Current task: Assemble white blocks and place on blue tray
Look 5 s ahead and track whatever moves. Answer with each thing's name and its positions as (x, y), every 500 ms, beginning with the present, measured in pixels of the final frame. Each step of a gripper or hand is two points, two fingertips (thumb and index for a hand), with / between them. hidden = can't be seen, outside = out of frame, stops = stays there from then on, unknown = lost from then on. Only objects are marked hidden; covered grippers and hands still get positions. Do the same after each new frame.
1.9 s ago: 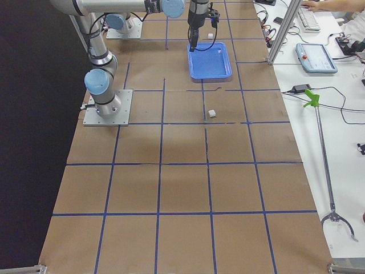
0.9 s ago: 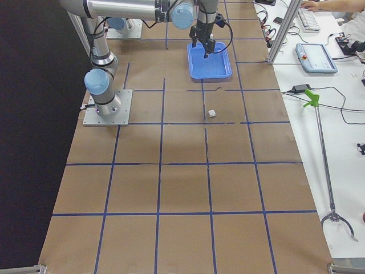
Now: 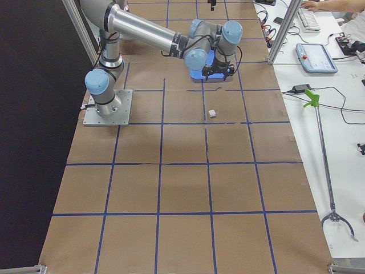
white block: (212, 114) hidden hidden hidden hidden hidden hidden hidden hidden hidden (206, 84)
white block: hidden hidden hidden (211, 35) (211, 33) (210, 40) (208, 48) (206, 56) hidden hidden hidden
left gripper (near arm): (206, 80)/(225, 79) (206, 92)/(223, 92) (206, 104)/(221, 104) (206, 113)/(219, 113) (208, 114)/(215, 114) (209, 112)/(216, 112) (210, 111)/(216, 111) (210, 109)/(217, 109) (208, 102)/(215, 102) (206, 92)/(212, 93) (203, 83)/(209, 84)
right gripper (far arm): (212, 6)/(212, 11) (212, 16)/(212, 21) (212, 27)/(212, 31) (212, 34)/(212, 38) (212, 32)/(212, 36) (209, 39)/(211, 42) (206, 48)/(210, 49) (204, 56)/(209, 56) (202, 54)/(210, 54) (200, 49)/(212, 49) (198, 45)/(213, 44)

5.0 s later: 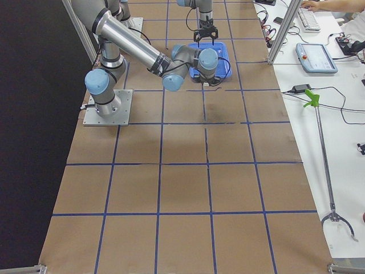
white block: (206, 84) (206, 73) (206, 62) (206, 65) (205, 64) stops
left gripper (near arm): (203, 84)/(209, 84) (203, 73)/(209, 73) (204, 61)/(209, 62) (204, 64)/(209, 65) (202, 64)/(208, 64) (201, 63)/(207, 63) stops
human hand: (308, 9)/(301, 5) (308, 9)/(301, 5) (309, 9)/(301, 6) (309, 9)/(301, 6) (313, 6)/(309, 3) (317, 4)/(315, 1) (316, 4)/(315, 1) (315, 4)/(314, 1) (315, 4)/(314, 1) (315, 4)/(313, 2) (317, 7)/(311, 5)

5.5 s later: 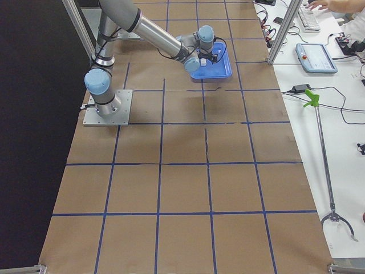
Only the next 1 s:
left gripper (near arm): (198, 59)/(212, 62) (199, 54)/(207, 59) (199, 49)/(203, 57)

